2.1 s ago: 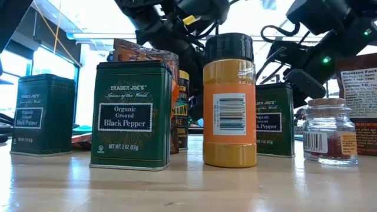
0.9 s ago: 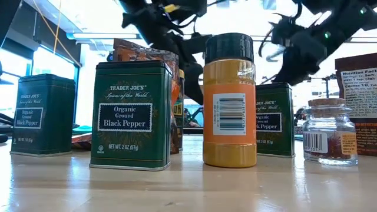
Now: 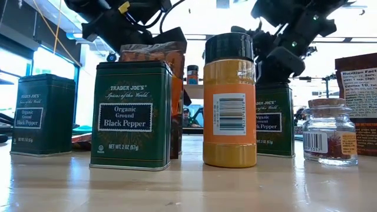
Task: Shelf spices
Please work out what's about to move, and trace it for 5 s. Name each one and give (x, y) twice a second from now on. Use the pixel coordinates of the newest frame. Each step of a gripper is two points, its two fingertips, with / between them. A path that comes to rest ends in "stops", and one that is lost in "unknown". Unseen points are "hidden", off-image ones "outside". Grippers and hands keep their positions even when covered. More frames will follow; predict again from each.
small brown spice container: hidden hidden hidden (252, 61) (253, 74) (253, 75) (253, 77) stops
robot's left gripper: (190, 103)/(190, 103) (194, 99)/(194, 99) (195, 98)/(195, 98) (202, 89)/(202, 89) (203, 87)/(203, 87) stops
robot's right gripper: (245, 103)/(240, 103) (245, 110)/(240, 110) (249, 83)/(246, 84) (246, 56)/(245, 56) (247, 64)/(246, 65) (247, 66)/(246, 66) (250, 68)/(248, 67) (250, 67)/(248, 64) (253, 68)/(247, 63) stops

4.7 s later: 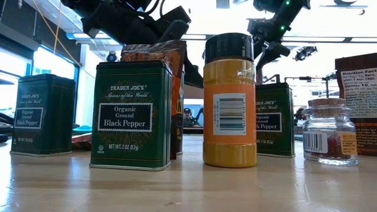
robot's left gripper: (204, 85)/(204, 85) (205, 84)/(205, 84) (206, 83)/(206, 83) (207, 81)/(207, 81) (184, 42)/(184, 42) (168, 31)/(168, 31) (124, 70)/(124, 69) (97, 100)/(97, 101) (125, 129)/(125, 129) (123, 103)/(123, 103) (112, 127)/(112, 127)
robot's right gripper: (255, 69)/(249, 62) (252, 69)/(247, 62) (248, 65)/(246, 58) (257, 34)/(250, 39) (254, 25)/(242, 40) (262, 52)/(258, 76) (240, 26)/(246, 53) outside outside outside outside

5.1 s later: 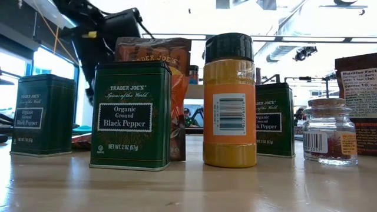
red patterned spice tin: hidden (197, 130) (201, 131) (201, 131) hidden hidden hidden (211, 115) (210, 119) stops
robot's left gripper: (120, 130)/(120, 130) (169, 109)/(169, 109) (179, 119)/(179, 119) (192, 134)/(192, 134) (205, 123)/(205, 123) (206, 121)/(206, 121) (204, 101)/(204, 101) (197, 102)/(197, 102) (195, 107)/(195, 107) (182, 108)/(182, 108) (171, 91)/(171, 91)
robot's right gripper: outside (245, 30)/(251, 40) (247, 101)/(258, 106) (246, 129)/(253, 133) (236, 133)/(239, 135) (229, 122)/(230, 122) (225, 104)/(226, 105) (227, 101)/(227, 101) (230, 103)/(230, 103) (243, 103)/(244, 103) (223, 72)/(225, 81)

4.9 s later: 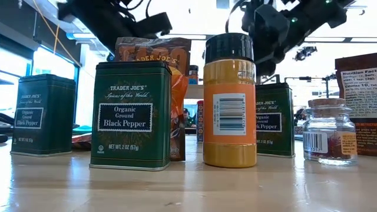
red patterned spice tin: (209, 121) (209, 121) (209, 121) (209, 121) hidden (251, 58) (252, 64) (255, 72) (256, 75) stops
robot's left gripper: (174, 93)/(174, 93) (163, 83)/(163, 83) (159, 86)/(159, 86) (159, 86)/(159, 86) (159, 86)/(159, 86) (181, 65)/(181, 65) (191, 54)/(191, 54) (191, 53)/(191, 53) (193, 51)/(193, 51) (193, 50)/(193, 50) (191, 44)/(191, 44)
robot's right gripper: (227, 72)/(230, 80) (205, 85)/(209, 91) (208, 98)/(209, 101) (209, 110)/(210, 110) (216, 88)/(216, 91) (246, 41)/(246, 44) (252, 62)/(250, 63) (252, 68)/(250, 69) (255, 69)/(251, 69) (256, 65)/(253, 63) (254, 42)/(252, 41)

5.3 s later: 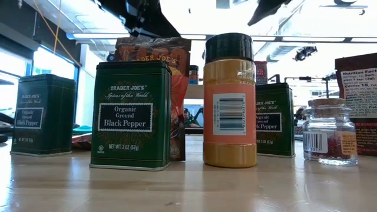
robot's left gripper: (182, 40)/(182, 40) (164, 32)/(164, 32) (139, 30)/(139, 30) (121, 40)/(121, 40) (99, 66)/(94, 61) (113, 85)/(111, 80) (137, 65)/(135, 59) (155, 55)/(154, 48) stops
robot's right gripper: (251, 19)/(247, 25) outside/(269, 11) (258, 10)/(251, 30) (239, 40)/(232, 50) (219, 58)/(212, 66) (222, 68)/(216, 73) (222, 42)/(218, 49) (215, 31)/(216, 35) (205, 41)/(205, 45) (208, 57)/(207, 61) (207, 65)/(206, 68)

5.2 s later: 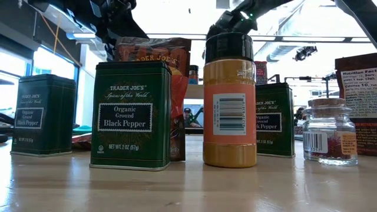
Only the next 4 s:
robot's left gripper: (154, 56)/(155, 49) (153, 55)/(154, 47) (147, 34)/(148, 26) (144, 31)/(146, 22) (144, 31)/(146, 22) (144, 31)/(145, 22) stops
robot's right gripper: (207, 64)/(206, 68) (201, 60)/(200, 64) (180, 45)/(180, 50) (163, 37)/(165, 43) (156, 44)/(158, 49) (152, 47)/(154, 53) (150, 49)/(153, 54) (149, 46)/(152, 53) (162, 21)/(164, 27)

